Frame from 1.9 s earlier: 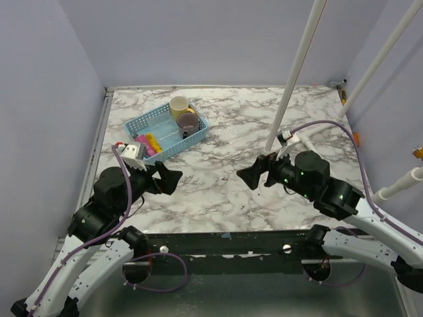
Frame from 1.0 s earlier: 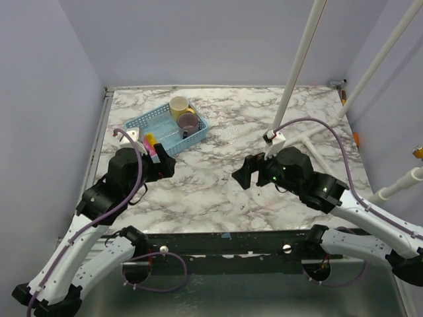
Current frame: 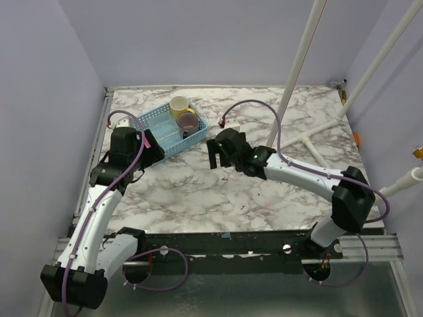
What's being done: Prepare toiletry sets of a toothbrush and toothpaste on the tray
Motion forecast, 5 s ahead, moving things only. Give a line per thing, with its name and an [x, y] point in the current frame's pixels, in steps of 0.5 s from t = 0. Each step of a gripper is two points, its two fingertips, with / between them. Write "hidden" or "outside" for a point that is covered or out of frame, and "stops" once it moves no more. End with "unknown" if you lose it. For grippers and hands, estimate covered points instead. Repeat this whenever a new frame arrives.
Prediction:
clear textured oval tray: [217, 120] [217, 120] [217, 120] [217, 120] [217, 120] [220, 125] [223, 135] [227, 154] [233, 177] [240, 197] [242, 199]
robot's left gripper: [143, 159]/[162, 150] [149, 159]/[169, 154] [149, 163]/[171, 160] [148, 164]/[170, 162] [148, 164]/[170, 162] [147, 164]/[169, 162] [145, 164]/[168, 161] [142, 163]/[165, 160] stops
robot's right gripper: [211, 159]/[232, 154] [214, 141]/[230, 139] [213, 135]/[227, 133] [216, 131]/[229, 130] [217, 133]/[229, 132] [220, 137]/[232, 136] [224, 149]/[237, 148] [227, 170]/[240, 169] [231, 193]/[244, 191] [241, 213]/[254, 210] [232, 188]/[249, 185]

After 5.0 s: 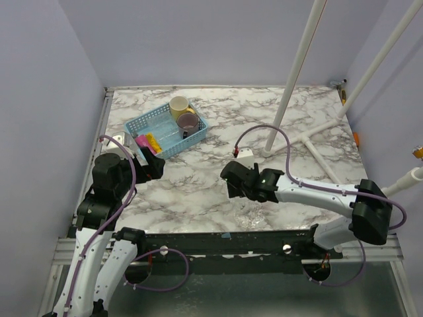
clear textured oval tray: [242, 199] [242, 199] [242, 199] [240, 199] [233, 202] [224, 206] [220, 207] [219, 207] [219, 207] [219, 207] [227, 201]
robot's right gripper: [233, 187]/[249, 184] [230, 173]/[245, 171] [220, 175]/[235, 173] [213, 176]/[226, 173] [201, 188]/[212, 182] [190, 209]/[199, 197] [209, 207]/[222, 197] [228, 217]/[242, 211] [234, 223]/[249, 218] [235, 215]/[251, 213] [244, 198]/[261, 198]

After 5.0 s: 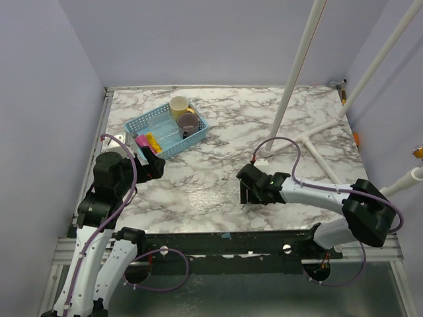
clear textured oval tray: [227, 201] [229, 197] [230, 197] [230, 197] [230, 197] [230, 197] [231, 201] [232, 207] stops
robot's left gripper: [141, 163]/[164, 160] [141, 163]/[164, 160] [141, 163]/[164, 160] [141, 163]/[164, 160] [142, 163]/[164, 160] [142, 163]/[164, 160] [142, 163]/[164, 160] [142, 164]/[164, 161] [142, 164]/[164, 161] [141, 164]/[164, 160] [134, 159]/[156, 150]
robot's right gripper: [244, 198]/[261, 198] [242, 183]/[259, 182] [230, 173]/[247, 173] [227, 177]/[244, 176] [222, 178]/[239, 177] [220, 180]/[237, 179] [219, 183]/[236, 183] [222, 189]/[239, 189] [223, 191]/[241, 190] [215, 178]/[234, 176] [225, 180]/[244, 175]

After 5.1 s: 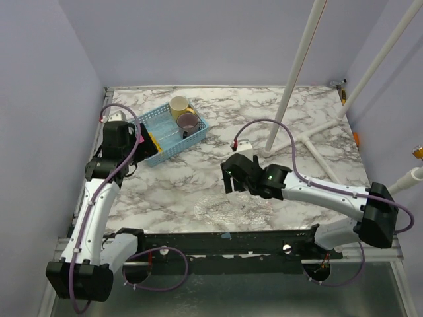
light blue plastic basket: [167, 132] [167, 132] [167, 132] [167, 132] [167, 132] [167, 132] [184, 137] [203, 147] [215, 154] [222, 152] [224, 149]
purple mug: [188, 125] [188, 125] [188, 125] [188, 125] [188, 125] [188, 125] [205, 135] [225, 150] [237, 160] [243, 157] [245, 155]
yellow mug: [180, 108] [180, 108] [180, 108] [180, 108] [180, 108] [180, 108] [201, 116] [225, 130] [239, 139] [245, 137] [247, 135]
pink toothpaste tube: [146, 145] [146, 145] [146, 145] [146, 145] [146, 145] [146, 145] [160, 149] [176, 154] [188, 160] [194, 157] [196, 154]
yellow toothpaste tube: [153, 142] [153, 142] [153, 142] [153, 142] [153, 142] [153, 142] [168, 147] [185, 154] [196, 160] [203, 157] [205, 155]
robot's left gripper: [132, 155]/[154, 145] [122, 145]/[140, 134] [122, 147]/[136, 138] [127, 146]/[137, 140] [132, 146]/[136, 144] [135, 144]/[136, 144] [149, 145]/[150, 145] [167, 149]/[168, 148] [179, 154]/[180, 154] [186, 151]/[187, 150] [188, 148]/[191, 148]
robot's right gripper: [227, 182]/[246, 177] [234, 190]/[251, 184] [235, 196]/[252, 189] [236, 202]/[252, 195] [234, 203]/[250, 196] [235, 205]/[251, 199] [237, 204]/[253, 197] [237, 205]/[252, 197] [237, 204]/[252, 197] [238, 204]/[254, 198] [236, 199]/[253, 195]

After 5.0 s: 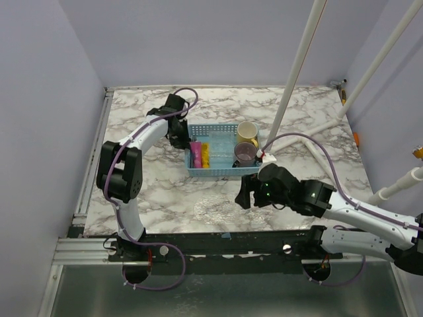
purple mug: [245, 155] [245, 155] [245, 155] [245, 155] [245, 155] [245, 155] [245, 155] [245, 153] [246, 147] [232, 167] [217, 191]
robot's left gripper: [188, 148]/[190, 148] [179, 144]/[192, 142] [165, 135]/[182, 132] [158, 152]/[178, 150] [156, 157]/[179, 157] [155, 157]/[178, 157] [154, 157]/[177, 156] [153, 157]/[176, 156] [151, 157]/[175, 155] [148, 156]/[172, 154] [143, 155]/[167, 152]
robot's right gripper: [236, 199]/[253, 195] [233, 186]/[251, 182] [234, 171]/[249, 167] [234, 157]/[245, 153] [231, 157]/[240, 154] [233, 158]/[239, 156] [236, 158]/[236, 158] [239, 154]/[239, 154] [238, 144]/[239, 144] [224, 165]/[224, 165] [209, 190]/[209, 190]

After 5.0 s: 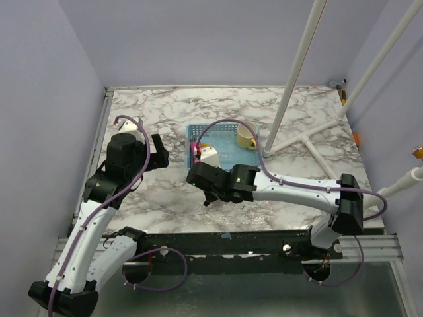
purple mug: [217, 192] [210, 201] [206, 202] stops
robot's left gripper: [142, 155]/[167, 152] [127, 155]/[153, 149] [121, 157]/[146, 149] [120, 157]/[146, 149] [120, 157]/[146, 149] [120, 157]/[146, 149] [120, 157]/[146, 149] [121, 157]/[146, 149] [123, 157]/[148, 150] stops
robot's right gripper: [209, 190]/[209, 190] [202, 202]/[202, 202] [199, 203]/[199, 203] [197, 203]/[197, 203] [192, 207]/[197, 205] [194, 195]/[203, 192] [218, 157]/[227, 156] [225, 132]/[236, 132] [228, 124]/[238, 124] [231, 125]/[241, 125] [234, 128]/[243, 129]

